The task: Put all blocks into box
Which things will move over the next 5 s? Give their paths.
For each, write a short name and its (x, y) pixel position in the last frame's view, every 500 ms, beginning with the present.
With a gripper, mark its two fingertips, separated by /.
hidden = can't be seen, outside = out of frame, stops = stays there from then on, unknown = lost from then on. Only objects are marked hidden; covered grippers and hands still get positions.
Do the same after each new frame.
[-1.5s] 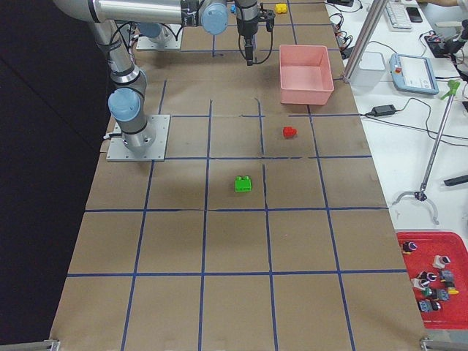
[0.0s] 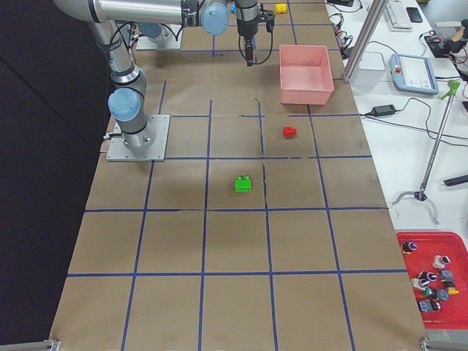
robot's left gripper: outside outside outside outside outside outside outside/(232, 4) (245, 5)/(235, 10) (244, 8)/(235, 13) stops
robot's right gripper: (250, 52)/(250, 66) (249, 53)/(249, 67) (249, 57)/(250, 71) (253, 72)/(256, 87) (251, 89)/(253, 106) (247, 111)/(246, 128) (243, 146)/(245, 164) (239, 163)/(240, 180) (242, 172)/(243, 189) (243, 174)/(245, 192) (242, 176)/(244, 192)

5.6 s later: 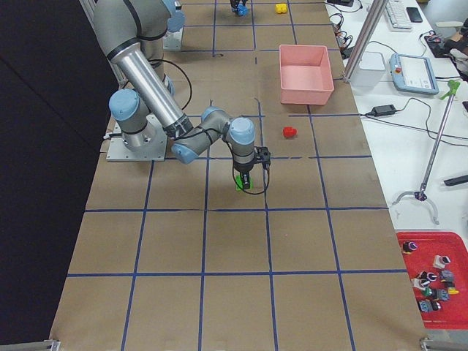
green block: (244, 182) (263, 147) (281, 110) (299, 72) (308, 65) (313, 78) (318, 90) stops
blue block: (241, 10) hidden hidden hidden hidden hidden (291, 29) (293, 58) (294, 72) stops
robot's left gripper: (245, 12)/(238, 16) (246, 6)/(240, 11) outside outside outside outside/(291, 1) (297, 25)/(302, 30) (298, 54)/(304, 60) (303, 42)/(310, 52) (303, 3)/(310, 11) outside
robot's right gripper: (243, 177)/(245, 189) (256, 153)/(260, 166) (281, 97)/(288, 107) (299, 56)/(304, 65) (314, 51)/(320, 60) (315, 47)/(324, 61) (303, 65)/(309, 79) (292, 101)/(294, 116) (291, 114)/(293, 130) (295, 115)/(298, 131) (295, 119)/(297, 135)

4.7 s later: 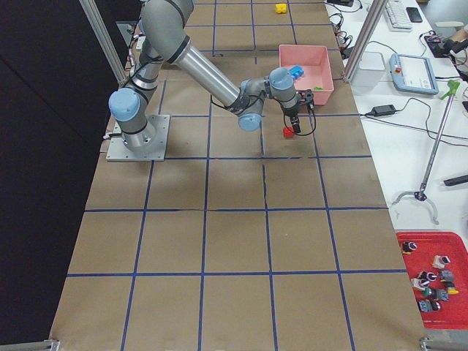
red block: (290, 132) (290, 131) (290, 130) (292, 123) (300, 100) (307, 77) (311, 63) (304, 77) stops
robot's left gripper: outside outside outside outside/(283, 2) (280, 4)/(282, 10) (279, 7)/(282, 14) (280, 9)/(282, 13) (282, 4)/(283, 9) outside outside (297, 23)/(304, 28)
robot's right gripper: (296, 117)/(299, 133) (291, 121)/(294, 137) (288, 124)/(290, 137) (290, 126)/(291, 132) (296, 101)/(298, 107) (305, 66)/(307, 72) (315, 59)/(318, 65) (310, 55)/(317, 69) (287, 42)/(292, 57) (249, 28)/(252, 43) (233, 39)/(234, 55)

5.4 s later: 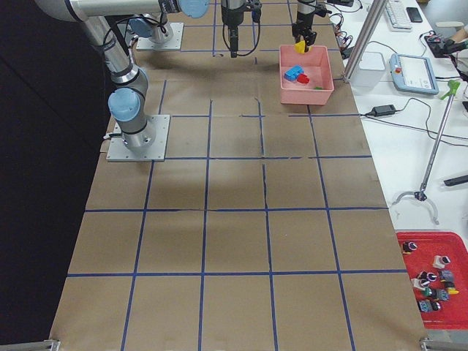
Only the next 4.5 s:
yellow block: (301, 47) (312, 71) (316, 79) stops
robot's left gripper: (299, 47)/(307, 51) (301, 44)/(314, 51) (298, 10)/(307, 17) outside outside outside stops

